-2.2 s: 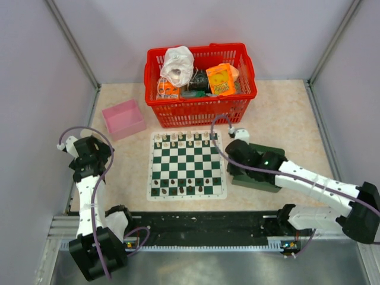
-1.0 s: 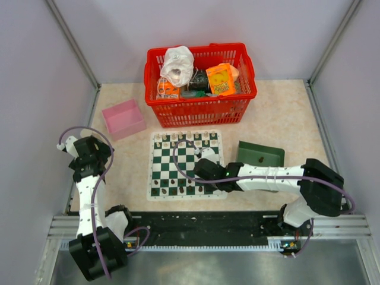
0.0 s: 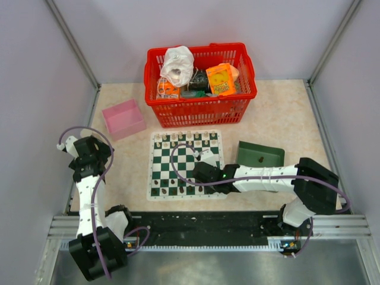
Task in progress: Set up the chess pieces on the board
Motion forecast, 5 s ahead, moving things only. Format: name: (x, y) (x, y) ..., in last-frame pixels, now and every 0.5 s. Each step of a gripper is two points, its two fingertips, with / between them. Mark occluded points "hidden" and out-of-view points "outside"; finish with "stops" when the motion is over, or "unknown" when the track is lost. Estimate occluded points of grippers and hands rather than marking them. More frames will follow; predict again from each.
robot's right gripper: (208, 186)/(209, 186) (207, 187)/(209, 186) (204, 181)/(214, 177) (234, 145)/(256, 146) (249, 150)/(266, 154) (254, 154)/(265, 157) (255, 147)/(275, 153) (253, 147)/(273, 153) (258, 154)/(270, 158) (259, 159)/(266, 161) (260, 156)/(265, 157)

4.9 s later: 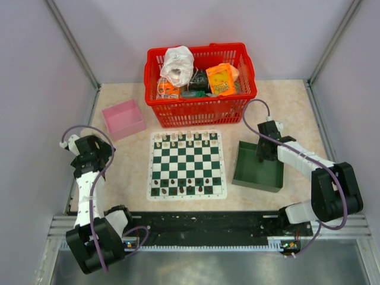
dark chess rook: (261, 160) (261, 160) (261, 160) hidden hidden hidden hidden hidden hidden (218, 189) (218, 189)
robot's right gripper: (260, 156)/(265, 157) (261, 156)/(265, 157) (261, 157)/(264, 157) (261, 158)/(263, 158) (244, 155)/(246, 155) (220, 179)/(222, 178) (219, 188)/(220, 188) (217, 186)/(219, 186) (215, 187)/(220, 186) (215, 178)/(228, 176) (271, 132)/(291, 143)

